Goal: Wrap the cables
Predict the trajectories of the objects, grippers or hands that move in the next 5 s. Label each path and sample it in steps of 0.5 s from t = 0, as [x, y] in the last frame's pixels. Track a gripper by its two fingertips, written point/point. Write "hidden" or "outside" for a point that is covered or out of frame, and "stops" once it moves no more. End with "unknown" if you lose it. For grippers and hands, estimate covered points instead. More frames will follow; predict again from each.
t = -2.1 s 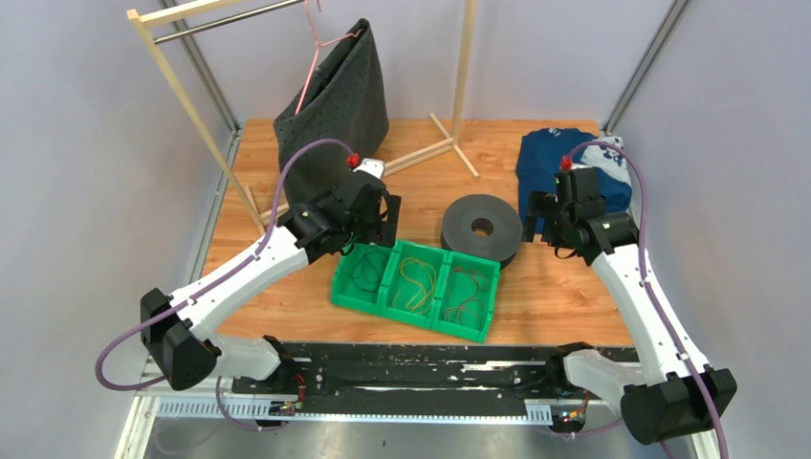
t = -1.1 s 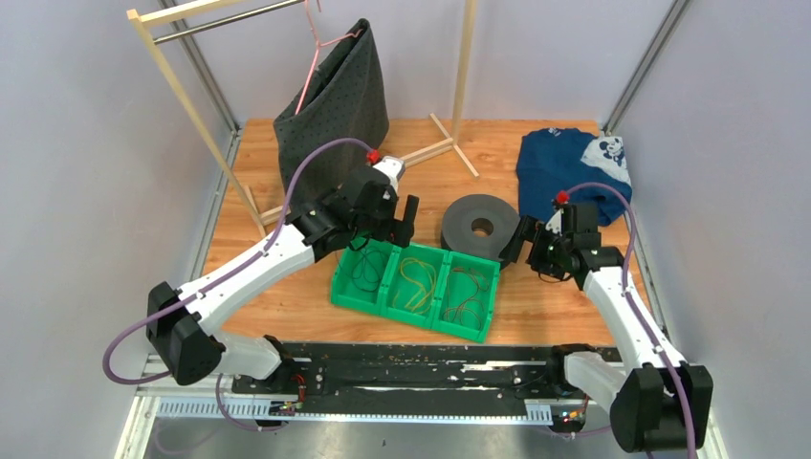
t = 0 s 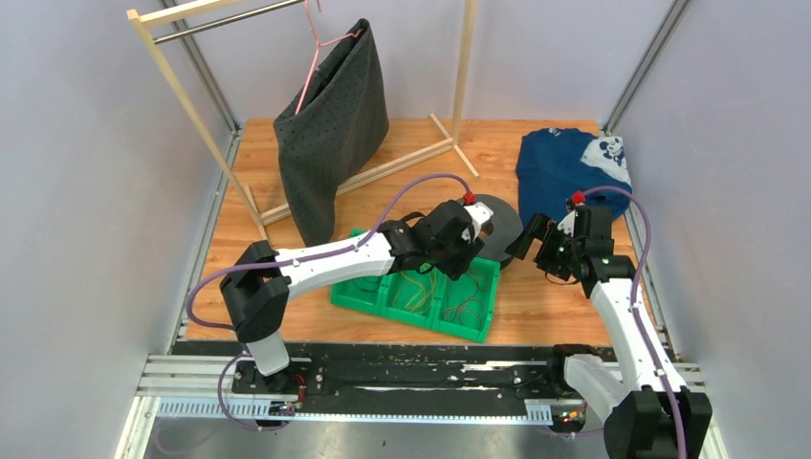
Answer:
thin red cable: [465, 294] [465, 294] [456, 270] [446, 236] [450, 233] [452, 234] [451, 243] [455, 253] [460, 269] [461, 281] [460, 285]
robot's left gripper: [454, 256]/[467, 269] [460, 268]/[461, 268] [450, 222]/[450, 222] [445, 204]/[445, 204] [451, 195]/[451, 195] [450, 191]/[450, 191] [448, 197]/[448, 197] [412, 239]/[434, 243] [420, 209]/[437, 230] [460, 234]/[463, 264] [466, 258]/[465, 279]
robot's right gripper: [507, 250]/[536, 264] [511, 243]/[541, 257] [513, 232]/[544, 240] [488, 237]/[515, 235] [457, 260]/[481, 256] [458, 260]/[478, 251] [442, 260]/[448, 256] [477, 264]/[477, 264] [474, 279]/[474, 279] [465, 286]/[465, 286] [464, 287]/[464, 287]

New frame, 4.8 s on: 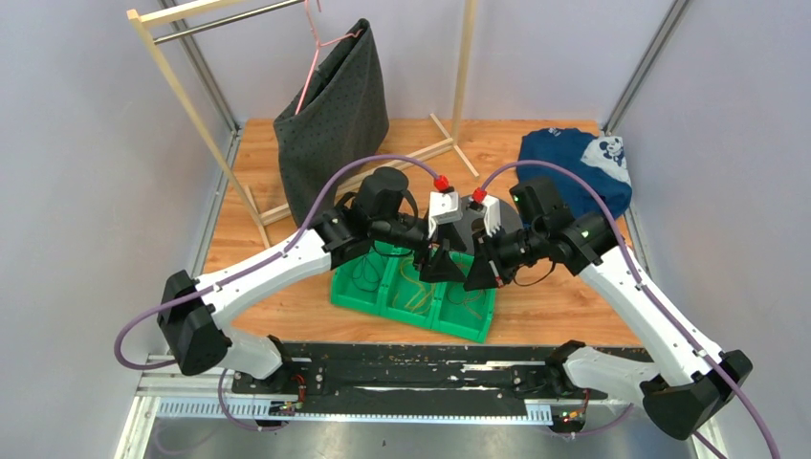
dark grey spool: [482, 231] [482, 231] [482, 231] [487, 226] [508, 206] [514, 195] [510, 210] [515, 217] [518, 225] stops
thin red cable: [461, 285] [459, 284] [448, 269] [440, 255] [438, 247] [435, 241] [434, 241] [434, 241] [438, 241] [453, 239] [468, 239]
robot's left gripper: [466, 251]/[467, 279] [463, 271]/[463, 272] [448, 240]/[448, 240] [442, 212]/[442, 212] [441, 208]/[441, 208] [435, 201]/[435, 201] [431, 202]/[431, 202] [432, 203]/[432, 203] [434, 204]/[434, 204] [459, 196]/[459, 196] [484, 204]/[484, 204]
robot's right gripper: [464, 287]/[464, 287] [465, 288]/[465, 287] [510, 239]/[543, 240] [503, 243]/[523, 263] [499, 221]/[500, 222] [512, 184]/[512, 184] [503, 194]/[503, 194] [506, 196]/[515, 199] [506, 185]/[526, 191] [541, 201]/[570, 213] [542, 213]/[571, 226]

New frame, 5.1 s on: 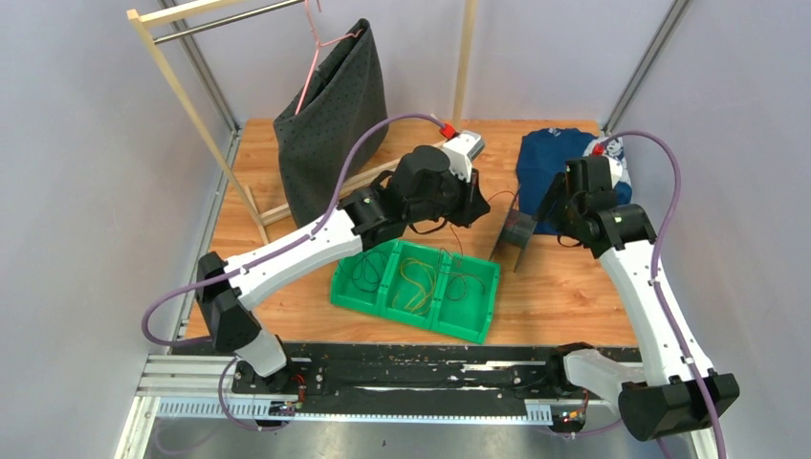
dark grey spool: [517, 229] [517, 229] [517, 229] [517, 229] [517, 229] [517, 229] [517, 229] [517, 228] [513, 227] [528, 220] [516, 204]
thin red cable: [471, 240] [479, 241] [486, 241] [489, 241] [490, 241] [491, 241] [492, 241] [492, 241] [492, 241] [496, 236] [488, 232]
robot's left gripper: [489, 208]/[489, 208] [509, 218]/[509, 218] [517, 208]/[517, 208] [517, 211]/[517, 211] [523, 207]/[523, 207] [523, 209]/[523, 209] [522, 206]/[522, 206] [522, 203]/[522, 203] [524, 200]/[525, 200] [499, 159]/[517, 152] [445, 167]/[463, 168]
robot's right gripper: [543, 214]/[571, 227] [547, 214]/[575, 229] [540, 216]/[567, 230] [527, 223]/[554, 228] [524, 223]/[550, 228] [527, 228]/[546, 233] [526, 230]/[539, 234] [532, 228]/[535, 229] [533, 227]/[533, 227] [553, 213]/[554, 213] [543, 192]/[543, 192]

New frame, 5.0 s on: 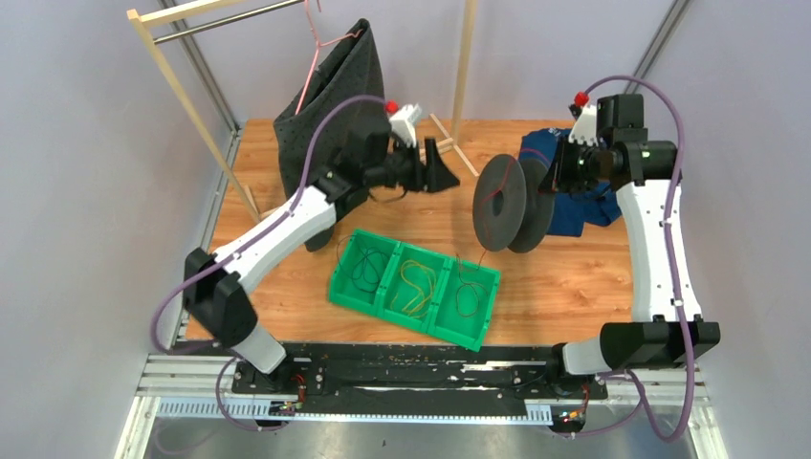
dark grey spool: [514, 203] [509, 181] [513, 180] [521, 178] [519, 181] [517, 191] [515, 215] [513, 238] [525, 222] [526, 231] [527, 233]
thin red cable: [487, 232] [482, 209] [482, 205] [483, 200] [483, 203] [480, 201] [473, 195] [467, 188] [452, 182] [444, 179] [436, 181]
robot's left gripper: [441, 179]/[460, 181] [446, 232]/[461, 246] [451, 218]/[466, 227] [462, 213]/[462, 213] [460, 211]/[470, 217] [458, 219]/[458, 219] [422, 131]/[422, 131] [414, 153]/[414, 153] [372, 158]/[372, 158] [358, 157]/[358, 157] [354, 152]/[354, 152]
robot's right gripper: [542, 188]/[542, 188] [540, 167]/[541, 167] [541, 168]/[541, 168] [555, 167]/[555, 167] [554, 170]/[554, 170] [554, 173]/[554, 173] [545, 214]/[545, 214] [547, 229]/[547, 229] [555, 209]/[556, 209] [560, 218]/[561, 218] [556, 227]/[557, 228]

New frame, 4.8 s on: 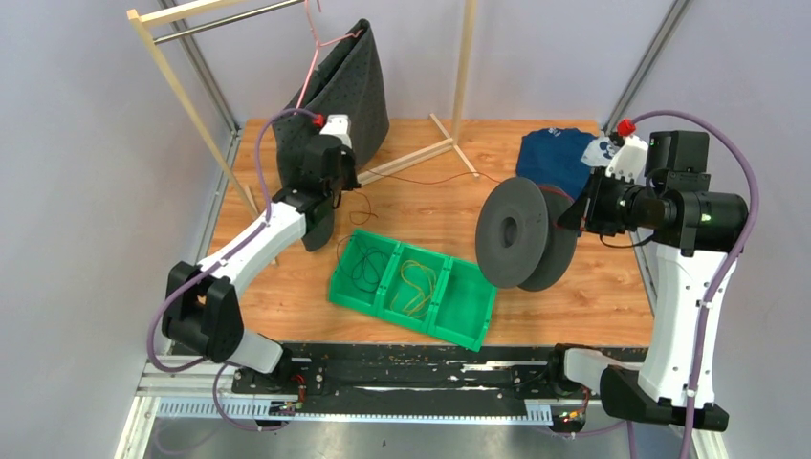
dark grey spool: [527, 233] [528, 232] [528, 230] [527, 231] [514, 245] [508, 250] [508, 241] [508, 224] [500, 222] [511, 183] [532, 142]
thin red cable: [437, 184] [434, 176] [431, 168] [419, 161] [401, 158] [394, 157] [396, 157] [404, 157] [408, 161] [422, 167] [442, 180]
robot's left gripper: [353, 167]/[353, 167] [348, 129]/[348, 129] [332, 127]/[332, 127] [336, 129]/[336, 129] [336, 87]/[336, 87] [312, 61]/[312, 61] [329, 92]/[329, 92] [333, 99]/[333, 99] [335, 109]/[335, 109] [347, 136]/[347, 136] [384, 181]/[384, 181]
robot's right gripper: [560, 221]/[560, 221] [557, 229]/[557, 229] [559, 223]/[559, 223] [562, 217]/[562, 217] [544, 237]/[545, 237] [540, 245]/[540, 245] [546, 223]/[546, 223] [548, 211]/[548, 211] [541, 204]/[541, 204] [556, 173]/[556, 173] [572, 127]/[572, 127]

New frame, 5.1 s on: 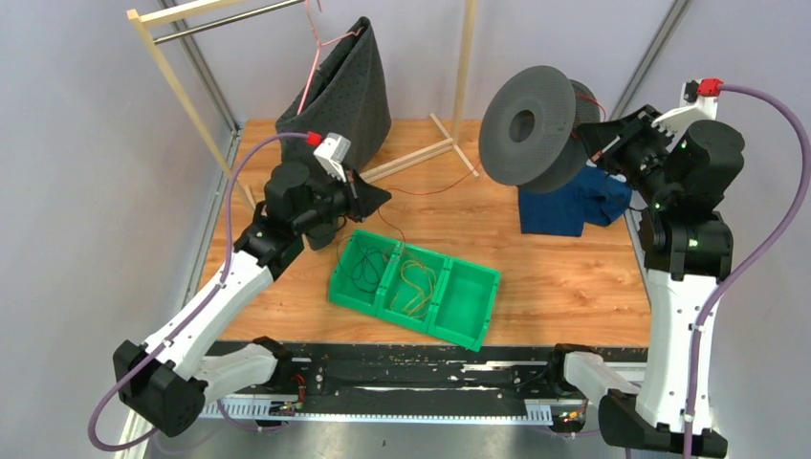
dark grey spool: [539, 129] [535, 139] [507, 192] [494, 237] [501, 250] [504, 229] [507, 198] [519, 147] [530, 115] [529, 99] [529, 98]
thin red cable: [449, 185] [479, 198] [478, 189] [472, 188] [461, 198] [458, 210] [465, 194] [472, 164] [476, 143] [476, 128] [476, 128]
robot's left gripper: [390, 193]/[390, 193] [440, 197]/[440, 197] [479, 161]/[479, 161] [478, 141]/[478, 141] [456, 172]/[456, 172] [453, 188]/[453, 188] [453, 177]/[461, 188] [429, 156]/[447, 174] [403, 172]/[426, 192] [409, 185]/[431, 195] [421, 186]/[439, 189]
robot's right gripper: [581, 125]/[581, 125] [569, 128]/[569, 128] [522, 163]/[522, 163] [513, 209]/[513, 209] [516, 230]/[516, 229] [531, 202]/[531, 202] [539, 162]/[539, 162] [562, 115]/[562, 115] [579, 83]/[580, 83] [574, 74]/[575, 74] [574, 72]/[574, 72]

